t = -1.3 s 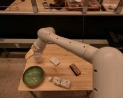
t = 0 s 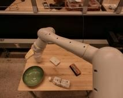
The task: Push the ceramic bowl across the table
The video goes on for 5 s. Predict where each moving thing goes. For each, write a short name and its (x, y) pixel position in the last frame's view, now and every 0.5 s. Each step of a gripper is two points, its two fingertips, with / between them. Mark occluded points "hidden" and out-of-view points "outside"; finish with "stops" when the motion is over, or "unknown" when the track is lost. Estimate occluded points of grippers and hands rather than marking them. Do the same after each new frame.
green ceramic bowl: (33, 76) (33, 76) (33, 76) (33, 76) (33, 76) (33, 76) (33, 76) (34, 76) (36, 76) (39, 76) (43, 75)
plastic bottle with white label: (60, 82) (60, 82) (60, 82) (60, 82) (60, 82) (60, 82) (60, 82) (60, 82) (60, 82) (61, 83) (65, 84)
robot's right gripper: (40, 54)/(28, 59) (40, 54)/(28, 59) (40, 54)/(28, 59) (37, 67)/(23, 72) (33, 76)/(27, 78) (32, 76)/(31, 76) (36, 75)/(36, 75) (39, 75)/(39, 76) (43, 75)/(42, 75) (47, 74)/(46, 75) (51, 74)/(51, 75)

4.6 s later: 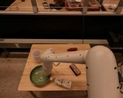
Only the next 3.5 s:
green ceramic bowl: (40, 75) (44, 75) (48, 74) (53, 72) (58, 70) (63, 69) (69, 68) (72, 67)
plastic bottle with white label: (62, 83) (65, 84) (68, 85) (69, 86) (70, 87) (70, 88) stops
small white packet: (55, 61) (55, 61) (55, 61) (55, 60) (55, 60) (56, 59) (57, 59) (57, 59)
orange and black snack bar: (75, 70) (75, 70) (75, 70) (75, 70) (76, 70) (78, 71) (81, 72) (82, 72)
robot's right gripper: (48, 74)/(47, 75) (52, 74)/(51, 74) (55, 73)/(55, 74) (59, 71)/(59, 71) (64, 68)/(63, 68) (69, 66)/(69, 66) (76, 68)/(75, 68) (81, 72)/(80, 72)

